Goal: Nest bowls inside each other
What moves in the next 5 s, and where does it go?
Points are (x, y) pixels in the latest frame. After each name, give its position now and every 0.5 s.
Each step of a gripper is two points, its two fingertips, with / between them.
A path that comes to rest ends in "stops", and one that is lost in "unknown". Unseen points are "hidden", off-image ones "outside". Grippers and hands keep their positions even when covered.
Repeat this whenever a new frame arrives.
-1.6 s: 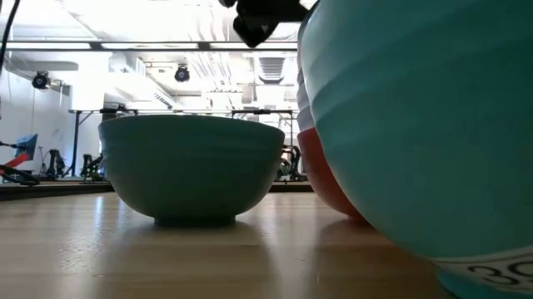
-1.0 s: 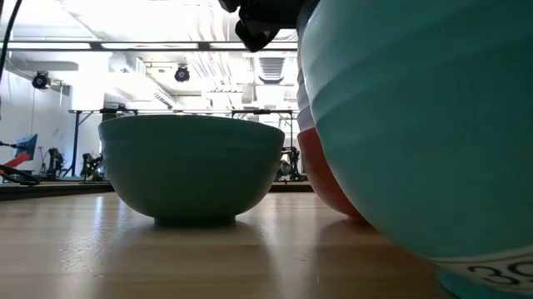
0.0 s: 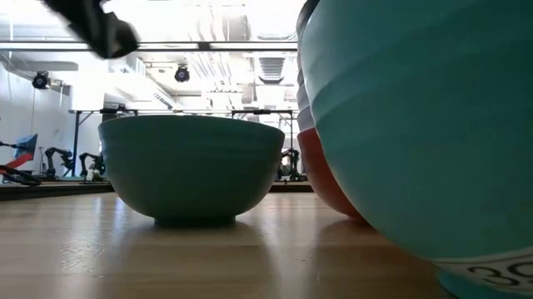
teal bowl with sticker: (512, 125) (512, 125) (512, 125) (512, 124) (509, 119) (506, 115) (491, 85) (460, 18) (429, 3) (398, 2) (381, 5)
robot's left gripper: (112, 50)/(100, 36) (53, 93)/(37, 79) (55, 94)/(37, 80) (48, 101)/(28, 87) (45, 102)/(25, 88) (46, 103)/(25, 89) (46, 103)/(26, 89) (45, 103)/(26, 89) (64, 96)/(47, 82) (103, 64)/(93, 45) (126, 65)/(118, 47)

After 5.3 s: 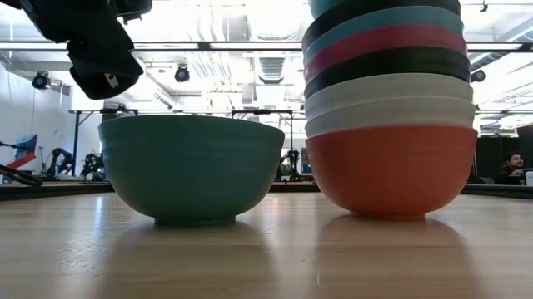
teal bowl with sticker: (383, 10) (384, 19) (385, 25) stops
robot's left gripper: (135, 70)/(127, 50) (138, 67)/(129, 45) (137, 65)/(129, 42) (137, 65)/(128, 42) (137, 64)/(128, 42) (137, 65)/(128, 42) (138, 65)/(129, 43) (137, 57)/(128, 33) outside (136, 67)/(107, 53) (140, 110)/(113, 101)
robot's right gripper: outside outside outside (407, 2)/(406, 3) (406, 3)/(404, 5) outside outside outside outside outside outside

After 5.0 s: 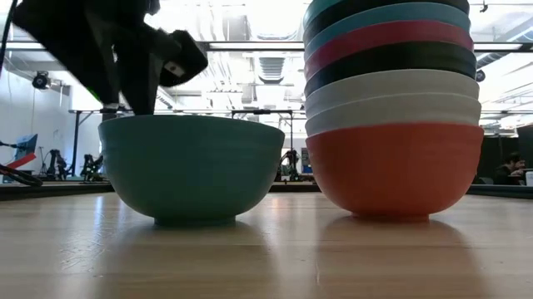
teal bowl with sticker: (385, 27) (385, 27) (385, 27) (383, 27) (382, 27) (346, 28) (311, 30) (306, 30) stops
green bowl: (192, 169) (182, 123) (172, 78) (173, 52) (174, 27) (175, 16) hidden hidden hidden hidden hidden
multicoloured bowl stack with orange base: (393, 105) (393, 105) (393, 105) (392, 105) (390, 105) (351, 106) (313, 107) (306, 107) stops
robot's left gripper: (140, 110)/(113, 101) (118, 168)/(113, 168) (155, 69)/(155, 69) outside outside outside outside outside outside outside outside
robot's right gripper: outside outside outside outside (458, 203)/(458, 203) (408, 192)/(408, 192) (360, 186)/(360, 186) (391, 132)/(391, 132) (417, 97)/(417, 97) (421, 110)/(421, 110) (423, 110)/(423, 110)

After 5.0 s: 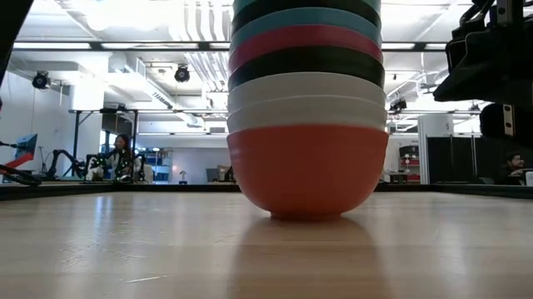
robot's right gripper: (423, 110)/(423, 110) (423, 110)/(423, 110) (423, 110)/(423, 110) (423, 110)/(423, 110) (422, 110)/(422, 110) outside outside outside outside (335, 22)/(335, 22) (337, 11)/(337, 11)

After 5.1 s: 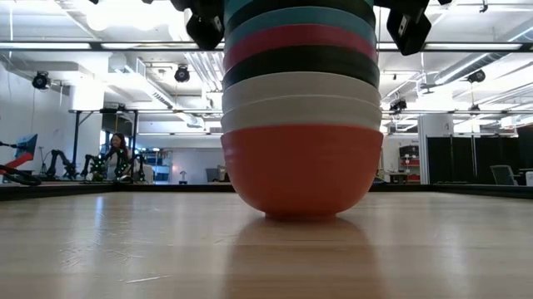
robot's left gripper: outside outside outside outside outside outside (122, 33)/(122, 33) (126, 30)/(126, 30) (126, 47)/(126, 47) (127, 77)/(127, 77) (128, 91)/(128, 91)
robot's right gripper: (337, 11)/(337, 11) outside outside outside outside outside outside outside (431, 4)/(431, 4) stops

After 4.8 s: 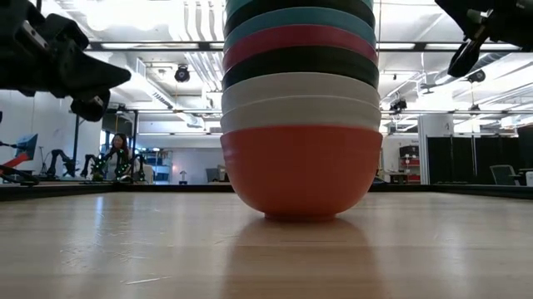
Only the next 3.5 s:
robot's right gripper: (430, 5)/(430, 5) (430, 5)/(430, 5) (431, 6)/(431, 6) (432, 2)/(432, 2) (416, 27)/(416, 27) (413, 31)/(413, 31) stops

